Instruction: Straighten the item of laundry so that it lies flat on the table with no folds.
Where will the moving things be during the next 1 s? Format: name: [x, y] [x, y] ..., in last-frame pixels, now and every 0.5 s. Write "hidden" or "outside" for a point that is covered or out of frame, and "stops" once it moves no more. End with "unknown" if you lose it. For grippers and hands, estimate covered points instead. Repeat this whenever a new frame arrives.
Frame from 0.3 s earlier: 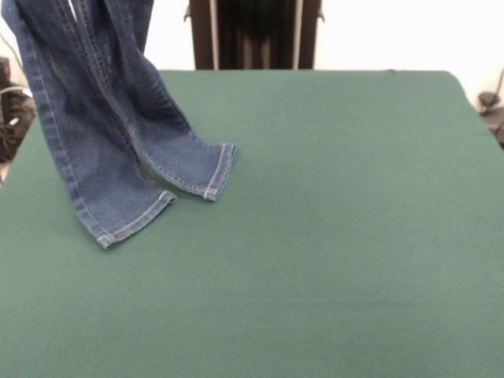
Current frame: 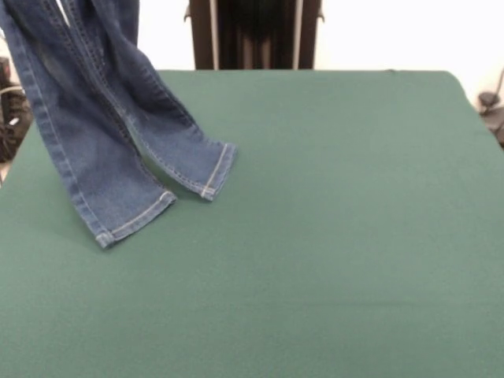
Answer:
blue jeans: [99, 114] [76, 107] [79, 99]

